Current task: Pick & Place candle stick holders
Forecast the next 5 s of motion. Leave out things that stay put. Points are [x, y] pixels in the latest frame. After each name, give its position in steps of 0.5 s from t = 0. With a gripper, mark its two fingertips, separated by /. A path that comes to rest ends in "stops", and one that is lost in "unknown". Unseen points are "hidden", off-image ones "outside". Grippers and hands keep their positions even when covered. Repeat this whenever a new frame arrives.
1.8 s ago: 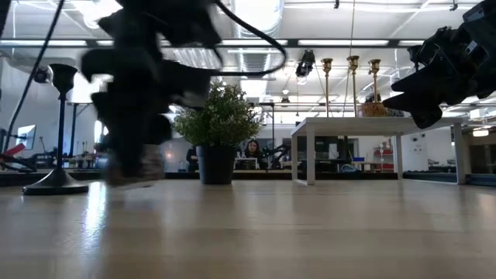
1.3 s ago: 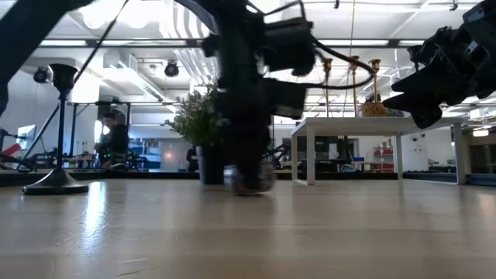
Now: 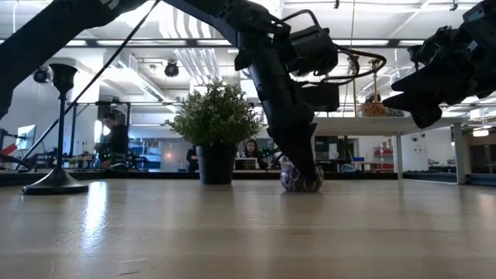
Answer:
robot's left gripper: [302, 169]/[305, 172] [302, 108]/[304, 93] outside [177, 38]/[163, 16] [155, 65]/[153, 50] [141, 88]/[152, 81] [137, 113]/[148, 109] [136, 117]/[146, 114] stops
robot's right gripper: [391, 90]/[384, 104] [392, 92]/[384, 106] [392, 94]/[385, 107] [380, 52]/[373, 67] [345, 54]/[341, 67] [322, 64]/[320, 75] [320, 64]/[318, 75] [322, 78]/[322, 89] [310, 97]/[308, 104] [297, 122]/[292, 126] [303, 136]/[299, 137]

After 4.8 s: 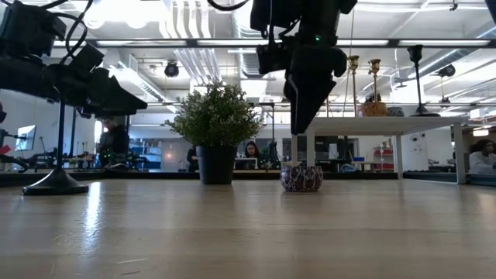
purple patterned candle tin: [301, 179] [301, 179] [301, 179] [301, 179] [301, 179] [301, 177] [303, 155] [312, 104] [321, 100] [329, 95] [333, 99]
robot's right gripper: [299, 131]/[295, 133] [300, 137]/[298, 138] [301, 150]/[300, 149] [300, 167]/[301, 167] [302, 183]/[303, 180] [301, 186]/[301, 182] [297, 164]/[300, 163] [308, 98]/[315, 106] [318, 90]/[329, 98] [321, 97]/[334, 103] [324, 100]/[338, 105]

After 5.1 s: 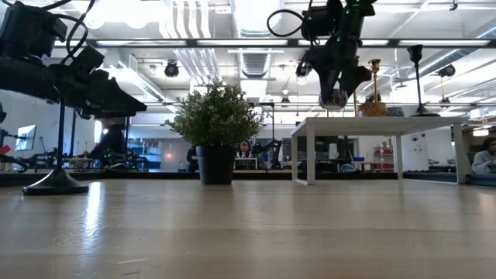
purple patterned candle tin: [333, 100] [338, 107] [340, 109] [342, 112] stops
robot's right gripper: [325, 101]/[339, 106] [329, 109]/[344, 112] [330, 113]/[345, 116] [333, 117]/[348, 119] [332, 119]/[347, 121] [330, 118]/[349, 121] [330, 116]/[351, 118] [331, 109]/[351, 112] [329, 94]/[349, 98] [323, 38]/[338, 50] [338, 22]/[340, 32]

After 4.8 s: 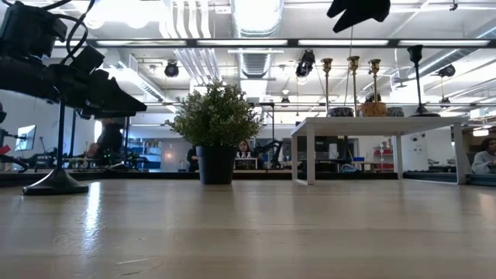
robot's left gripper: [135, 119]/[145, 117] [135, 118]/[145, 117] [138, 106]/[142, 123] [140, 111]/[144, 118] [140, 106]/[146, 115] [133, 4]/[145, 8] [110, 23]/[112, 18] [81, 23]/[78, 1] [36, 29]/[20, 6] [21, 79]/[4, 70] [38, 113]/[35, 113]
robot's right gripper: [329, 19]/[334, 32] [353, 29]/[353, 37] [347, 14]/[348, 23] [347, 13]/[347, 22] [345, 10]/[345, 18] [345, 15]/[346, 22] [347, 19]/[347, 24] [350, 32]/[350, 36] stops

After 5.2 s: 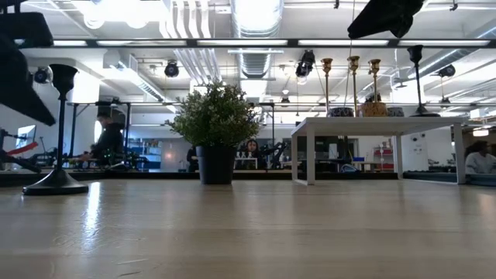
tall black candlestick holder: [60, 131] [60, 131] [74, 92] [142, 30] [216, 9] [268, 14] [295, 23] [305, 41] [314, 62] [314, 69] [315, 76]
robot's left gripper: [56, 115]/[56, 115] [75, 129]/[79, 126] [86, 95]/[86, 95] [158, 4]/[159, 3] [227, 9]/[227, 8] outside [295, 13]/[296, 12] [309, 33]/[310, 32] [317, 54]/[317, 54] [313, 63]/[313, 62] [316, 75]/[317, 74]
robot's right gripper: [349, 34]/[350, 38] [349, 35]/[349, 37] [349, 34]/[350, 38] [348, 34]/[349, 36] [337, 14]/[337, 18] [332, 4]/[332, 10] [336, 7]/[336, 11] [376, 15]/[376, 17] [401, 7]/[400, 10] [403, 5]/[403, 7] [403, 4]/[402, 6]

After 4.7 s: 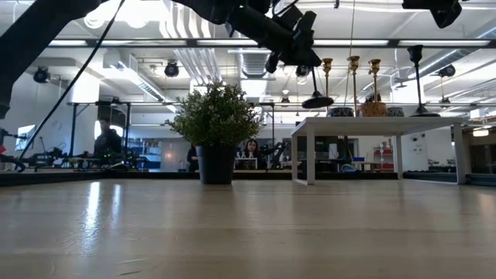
tall black candlestick holder: [313, 71] [316, 79] stops
robot's left gripper: [313, 64]/[314, 64] [317, 76]/[318, 76] [318, 77]/[318, 76] [317, 77]/[319, 76] [316, 77]/[321, 73] [297, 68]/[307, 59] [228, 10]/[228, 7] outside [141, 15]/[141, 15] [139, 41]/[139, 41] [146, 57]/[146, 57]
robot's right gripper: [403, 5]/[402, 7] [403, 4]/[402, 6] [403, 4]/[402, 6] [403, 4]/[402, 6] [403, 5]/[403, 7] [403, 5]/[403, 8] [450, 3]/[447, 6] outside outside [413, 20]/[412, 21] [401, 49]/[401, 49]

